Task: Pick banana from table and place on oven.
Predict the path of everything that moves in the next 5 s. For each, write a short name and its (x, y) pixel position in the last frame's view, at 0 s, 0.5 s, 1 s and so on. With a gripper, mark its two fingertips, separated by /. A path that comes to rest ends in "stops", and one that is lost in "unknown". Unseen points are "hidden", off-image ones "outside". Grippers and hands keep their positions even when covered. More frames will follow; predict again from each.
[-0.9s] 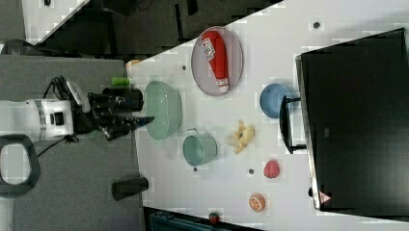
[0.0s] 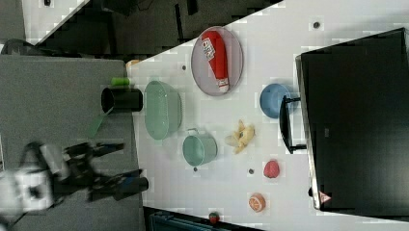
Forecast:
plush peeled banana: (242, 137) (242, 137) (242, 137) (242, 135) (243, 133) (226, 135) (185, 131) (178, 130) (260, 140) (338, 150) (341, 139)
black robot gripper: (142, 171)/(124, 146) (186, 160)/(169, 138) (230, 149)/(214, 130) (243, 144)/(230, 130) (247, 140)/(237, 131) (233, 142)/(222, 134) (193, 139)/(179, 131) (187, 138)/(171, 130) (265, 150)/(251, 141) (340, 160)/(328, 151) (341, 142)/(319, 135)

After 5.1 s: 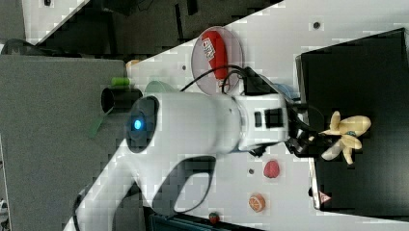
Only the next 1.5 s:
black robot gripper: (341, 137)/(317, 131) (278, 145)/(257, 131) (214, 154)/(196, 134) (150, 164)/(134, 137)

